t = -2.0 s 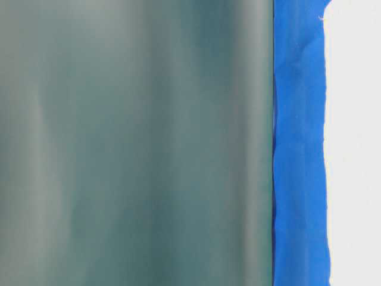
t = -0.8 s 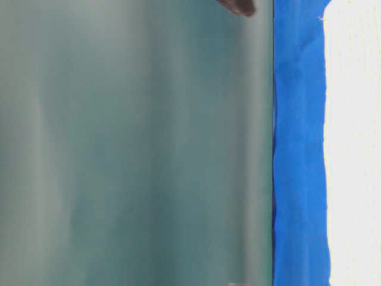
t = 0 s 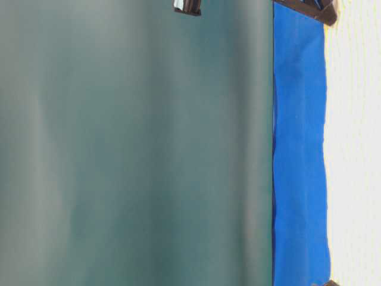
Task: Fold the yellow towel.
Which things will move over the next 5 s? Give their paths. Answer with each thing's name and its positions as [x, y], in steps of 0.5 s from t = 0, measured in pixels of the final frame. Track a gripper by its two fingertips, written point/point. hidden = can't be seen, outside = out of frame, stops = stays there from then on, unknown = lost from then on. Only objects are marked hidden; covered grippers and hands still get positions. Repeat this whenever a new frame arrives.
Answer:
yellow striped towel: [354, 143] [352, 143] [343, 142] [340, 142] [351, 137] [363, 133] [374, 135] [379, 137] stops
left gripper: [338, 285]/[333, 282] [334, 276]/[331, 273] [314, 282]/[310, 279] [307, 282]/[303, 279] outside outside outside outside outside outside outside
right gripper: [332, 24]/[336, 18] [326, 25]/[330, 20] [304, 28]/[310, 22] [300, 26]/[305, 20] outside outside outside outside outside outside outside

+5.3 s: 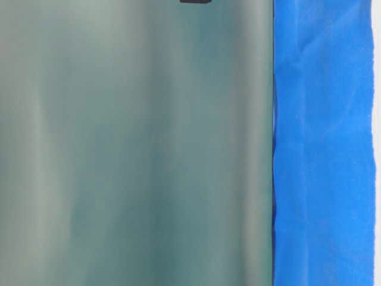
yellow striped towel: [377, 140] [376, 142] [345, 140] [308, 143] [304, 149] [301, 155] [301, 121] [301, 78] [301, 37] [321, 60] [327, 103]
left gripper: outside outside outside outside outside [261, 245]/[252, 240] [262, 174]/[251, 170] [262, 86]/[251, 84] [264, 1]/[252, 0] [324, 38]/[315, 27] [358, 84]/[348, 75]
right gripper: outside outside outside outside outside [224, 42]/[229, 37] [223, 50]/[227, 46] [221, 61]/[225, 57] [220, 72]/[223, 68] [235, 102]/[239, 97] [240, 135]/[244, 130]

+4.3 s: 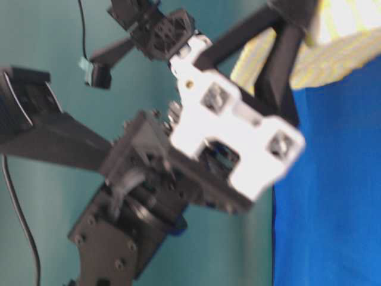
yellow striped towel: [318, 45] [325, 87] [331, 129] [336, 141] [341, 152] [341, 157] [341, 157] [341, 157] [340, 158] [338, 158] [333, 156]
left gripper: [312, 21]/[302, 9] [346, 67]/[336, 58] [376, 113]/[365, 106] [336, 163]/[319, 147] [295, 213]/[275, 190] [258, 244]/[242, 223] [251, 216]/[239, 207] [283, 191]/[276, 187] [307, 187]/[302, 184] [300, 189]/[297, 186] [291, 188]/[286, 184]
right gripper: [233, 89]/[237, 85] [238, 123]/[242, 118] [243, 153]/[247, 148] [237, 129]/[241, 125] [228, 99]/[233, 95] [219, 73]/[227, 68] [236, 98]/[243, 94] [281, 120]/[287, 115] [302, 128]/[306, 123] [297, 128]/[301, 124] [286, 124]/[291, 120]

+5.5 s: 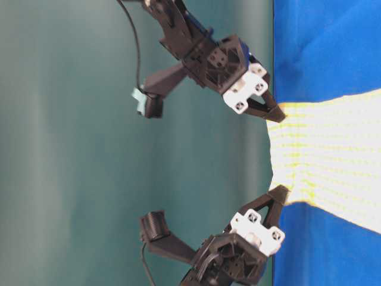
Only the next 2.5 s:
yellow striped towel: [330, 155] [333, 156] [350, 157] [365, 161] stops
left gripper: [288, 190]/[283, 186] [310, 209]/[302, 203] [354, 234]/[347, 226] [380, 249]/[379, 240] [380, 252]/[377, 240] [380, 253]/[376, 240]
right gripper: [280, 122]/[285, 117] [295, 108]/[301, 102] [338, 97]/[343, 88] [379, 96]/[380, 82] [372, 97]/[380, 84] [366, 98]/[380, 85]

